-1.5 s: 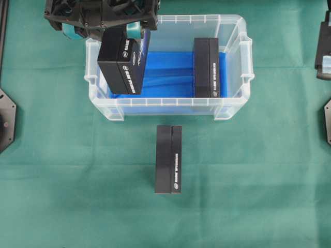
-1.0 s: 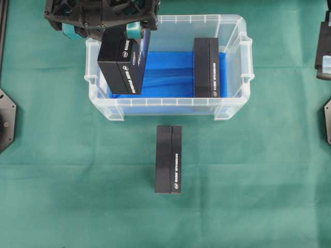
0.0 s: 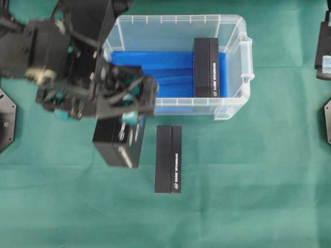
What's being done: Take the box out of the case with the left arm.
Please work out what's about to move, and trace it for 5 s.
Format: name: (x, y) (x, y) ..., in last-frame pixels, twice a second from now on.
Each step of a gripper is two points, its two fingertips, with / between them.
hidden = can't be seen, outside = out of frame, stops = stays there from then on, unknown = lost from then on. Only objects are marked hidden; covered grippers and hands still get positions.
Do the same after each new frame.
black RealSense box: (121, 129) (116, 140) (112, 151) (116, 158) (116, 160) (114, 159) (118, 160) stops
robot's left gripper: (103, 106)/(133, 108) (96, 137)/(126, 138) (91, 146)/(121, 147) (102, 154)/(128, 155) (102, 156)/(125, 158) (103, 158)/(126, 160) (99, 158)/(134, 161) (100, 158)/(135, 160) (102, 151)/(140, 151) (92, 137)/(133, 139) (75, 135)/(117, 136)

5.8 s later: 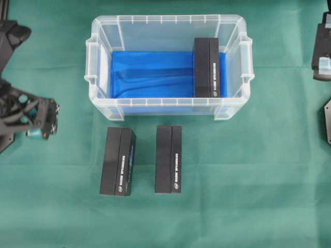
robot's left gripper: (18, 120)/(57, 124) (15, 59)/(54, 60) (12, 49)/(50, 50) (25, 47)/(63, 47) (95, 45)/(134, 46) (152, 46)/(191, 48) (192, 50)/(232, 53) (198, 52)/(237, 56) stops
robot's right gripper: outside outside outside outside outside (330, 74)/outside stops

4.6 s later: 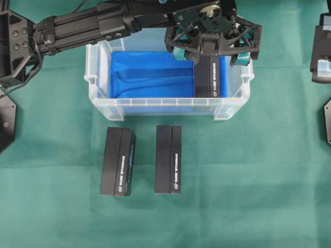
black RealSense box: (206, 71) (206, 71) (206, 71) (206, 71) (206, 71) (206, 71) (206, 71) (205, 71) (203, 69) (204, 64) (210, 57)
robot's left gripper: (198, 54)/(237, 57) (198, 54)/(237, 58) (195, 56)/(234, 60) (191, 63)/(227, 67) (190, 66)/(225, 68) (193, 67)/(227, 69) (191, 69)/(225, 71) (197, 69)/(219, 70) (194, 70)/(216, 72) (196, 62)/(220, 62) (201, 48)/(228, 48)

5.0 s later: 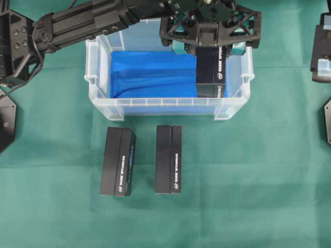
black RealSense box: (210, 57) (209, 56) (209, 55) (209, 55) (209, 55) (209, 55) (210, 69) (212, 106) (214, 144) (217, 152) (216, 156)
robot's left gripper: (201, 48)/(228, 48) (198, 40)/(227, 40) (197, 38)/(227, 39) (197, 38)/(227, 39) (198, 38)/(227, 39) (197, 38)/(227, 38) (198, 39)/(227, 39) (202, 78)/(233, 79) (202, 130)/(234, 132) (205, 140)/(237, 142) (205, 145)/(234, 147)

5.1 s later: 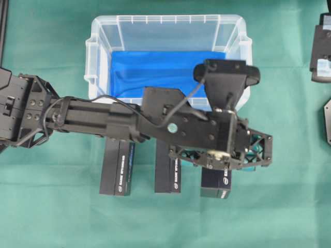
black RealSense box: (216, 158) (205, 157) (204, 157) (206, 158) (210, 162) stops
robot's left gripper: (206, 149)/(234, 151) (191, 156)/(216, 156) (195, 153)/(218, 152) (197, 154)/(221, 154) (195, 156)/(223, 156) (189, 156)/(225, 156) (192, 149)/(231, 151) (197, 140)/(240, 141) (187, 141)/(229, 144) (135, 139)/(177, 143) (65, 133)/(105, 138)

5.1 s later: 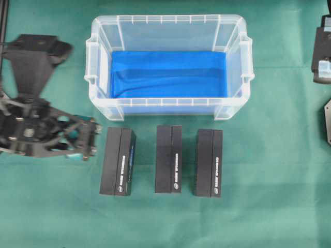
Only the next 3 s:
robot's left gripper: (54, 132)/(94, 137) (22, 125)/(59, 130) (20, 109)/(57, 112) (11, 69)/(48, 69) (7, 53)/(44, 52) (11, 53)/(49, 52) (11, 53)/(49, 52)

